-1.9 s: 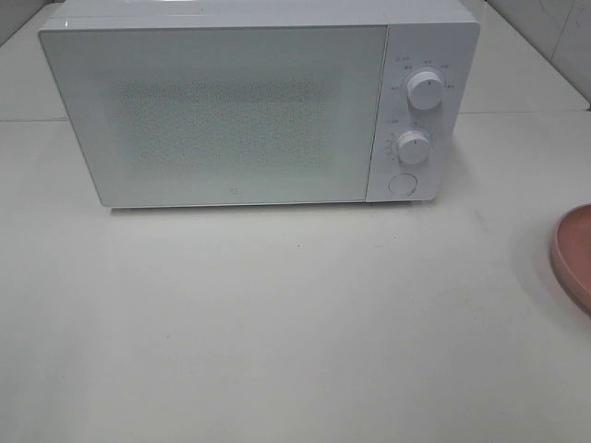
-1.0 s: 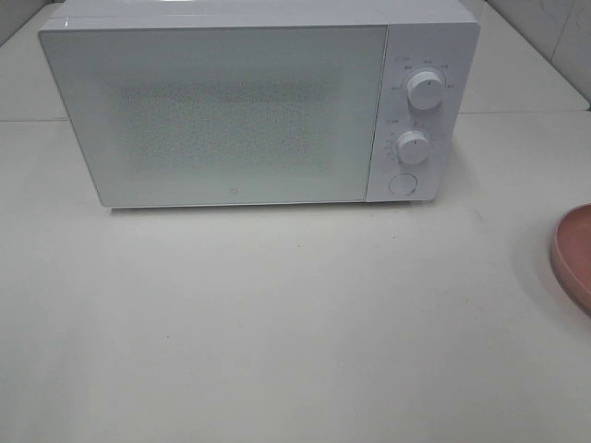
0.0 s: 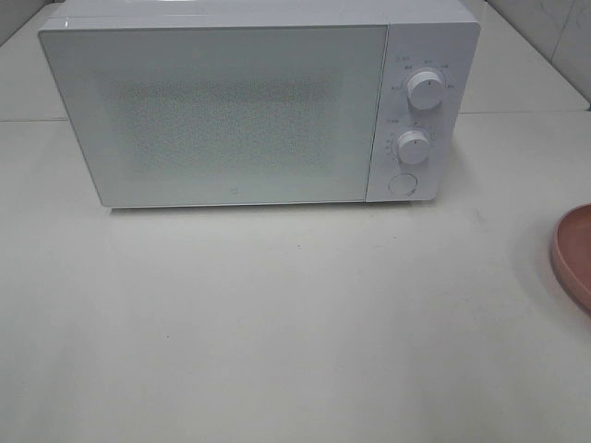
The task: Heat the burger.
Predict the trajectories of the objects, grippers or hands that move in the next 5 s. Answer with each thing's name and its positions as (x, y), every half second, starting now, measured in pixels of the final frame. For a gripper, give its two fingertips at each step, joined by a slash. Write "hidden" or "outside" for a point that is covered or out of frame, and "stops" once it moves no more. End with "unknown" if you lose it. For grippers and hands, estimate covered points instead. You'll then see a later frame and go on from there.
black gripper: outside outside outside (578, 72)/(586, 70) (532, 79)/(541, 78) (503, 90)/(513, 88) (472, 141)/(481, 139) (445, 170)/(453, 168) (449, 172)/(455, 168) (452, 173)/(456, 168) (456, 175)/(458, 168)

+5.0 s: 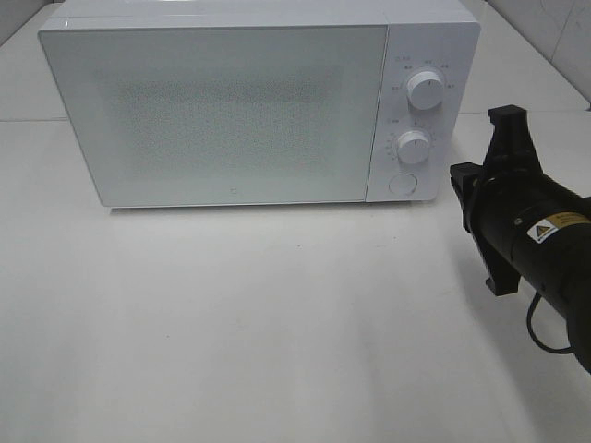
white microwave door: (226, 116) (226, 116) (226, 116) (226, 116) (226, 116) (226, 116) (226, 116) (226, 116) (226, 116) (214, 152) (171, 183)
black gripper: (456, 175)/(458, 168) (447, 188)/(448, 181) (437, 201)/(438, 193) (428, 213)/(428, 206) (419, 205)/(420, 198) (410, 197)/(411, 189) (403, 190)/(404, 183) (398, 190)/(399, 183) (403, 188)/(404, 182) (395, 188)/(396, 181) (395, 188)/(396, 181)

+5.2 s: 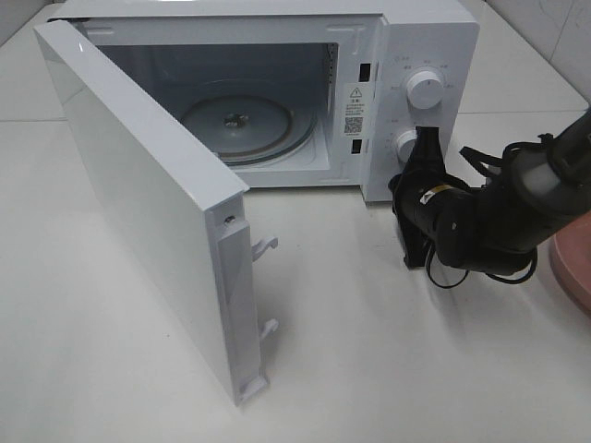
black gripper: (395, 188)/(396, 181) (395, 187)/(396, 180) (397, 184)/(398, 177) (400, 176)/(401, 168) (403, 183)/(403, 176) (407, 198)/(406, 193) (423, 222)/(425, 216) (452, 238)/(456, 234) (528, 226)/(535, 222) (586, 202)/(589, 191) (565, 229)/(589, 217)

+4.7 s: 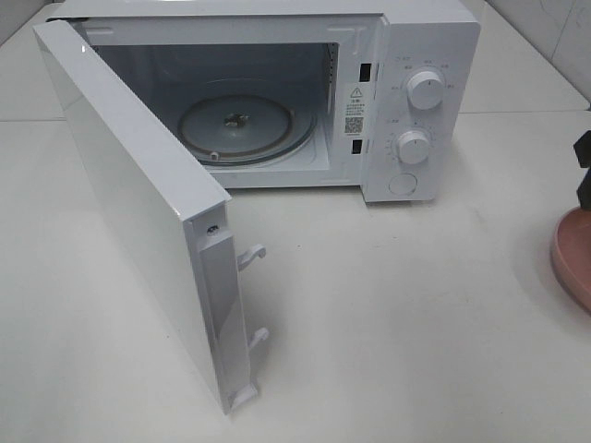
black gripper: (583, 205)/(589, 196) (553, 246)/(589, 231) (539, 270)/(582, 252) (534, 287)/(578, 265) (530, 301)/(574, 276) (544, 300)/(574, 280) (565, 296)/(577, 284) (575, 292)/(582, 284) (577, 294)/(585, 286) (569, 296)/(577, 288) (575, 321)/(582, 311)

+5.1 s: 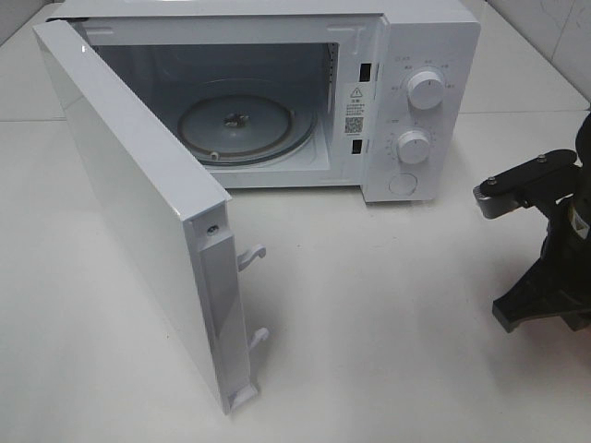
pink plate: hidden (586, 261) (565, 269) (526, 263) (466, 226) (395, 206) (364, 200) (340, 195) (341, 189) (340, 188) (317, 183)
burger: hidden hidden (580, 220) (523, 203) (464, 175) (377, 161) (346, 158) (322, 155) (323, 149) (322, 148) (300, 144)
black gripper: (576, 326)/(584, 316) (571, 323)/(576, 313) (547, 330)/(550, 319) (519, 321)/(521, 310) (483, 283)/(483, 272) (439, 254)/(439, 243) (425, 241)/(426, 230) (415, 229)/(416, 218) (419, 222)/(420, 211) (420, 220)/(421, 209) (394, 211)/(396, 200)

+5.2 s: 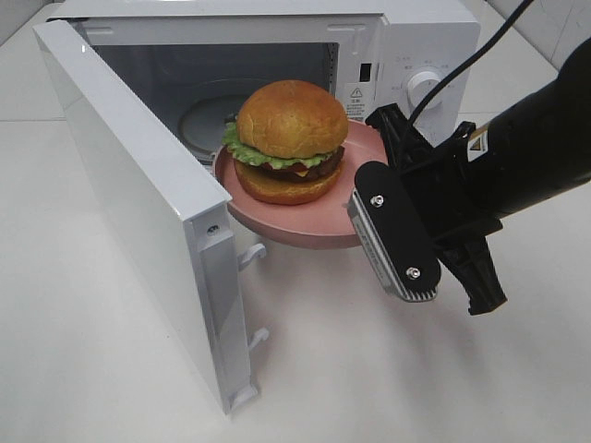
pink plate: (305, 180) (286, 174) (268, 168) (257, 162) (246, 155) (235, 149) (228, 145) (225, 142) (222, 132) (219, 123) (220, 120)
burger: (288, 142) (269, 137) (250, 132) (241, 128) (231, 123) (222, 119) (215, 116) (213, 115) (211, 104) (208, 94) (213, 91)
black gripper: (380, 207)/(382, 196) (356, 197)/(358, 186) (332, 186)/(334, 176) (316, 179)/(318, 169) (300, 171)/(302, 161) (284, 163)/(286, 153) (272, 156)/(274, 146) (264, 153)/(266, 143) (258, 144)/(260, 136) (252, 136)/(254, 128) (256, 135)/(258, 126)

